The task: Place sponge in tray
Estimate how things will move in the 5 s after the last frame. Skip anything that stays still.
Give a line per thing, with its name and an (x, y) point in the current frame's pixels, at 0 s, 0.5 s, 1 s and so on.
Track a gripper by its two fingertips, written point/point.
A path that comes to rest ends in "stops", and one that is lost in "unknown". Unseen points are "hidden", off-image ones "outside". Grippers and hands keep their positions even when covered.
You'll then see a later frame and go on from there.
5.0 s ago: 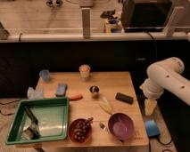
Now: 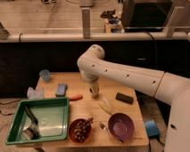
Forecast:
robot's right gripper: (95, 92)/(83, 76) (92, 91)/(80, 75) (90, 90)/(77, 75) (87, 89)/(74, 75) (85, 88)/(72, 75) (84, 88)/(70, 75) (82, 88)/(68, 75) (79, 88)/(65, 76) (77, 87)/(62, 76) (76, 87)/(62, 77) (75, 88)/(61, 78)

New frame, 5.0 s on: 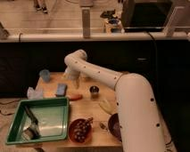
robot's right gripper: (75, 88)/(61, 78) (73, 88)/(59, 79) (71, 89)/(56, 80) (70, 90)/(55, 81) (69, 91)/(54, 83) (69, 92)/(54, 84) (68, 92)/(53, 85) (64, 91)/(56, 87) (60, 87)/(59, 87) (62, 87)/(56, 85) (67, 90)/(51, 83)

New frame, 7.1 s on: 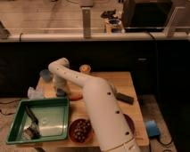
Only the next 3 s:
blue sponge: (61, 90) (61, 90) (60, 88) (58, 86) (55, 89) (51, 102) (47, 107)
robot's right gripper: (63, 94)/(53, 91) (61, 93)/(57, 92) (59, 91)/(58, 90) (57, 86)/(56, 86) (54, 90)/(53, 90) (50, 104)/(48, 104) (50, 109)/(39, 113)

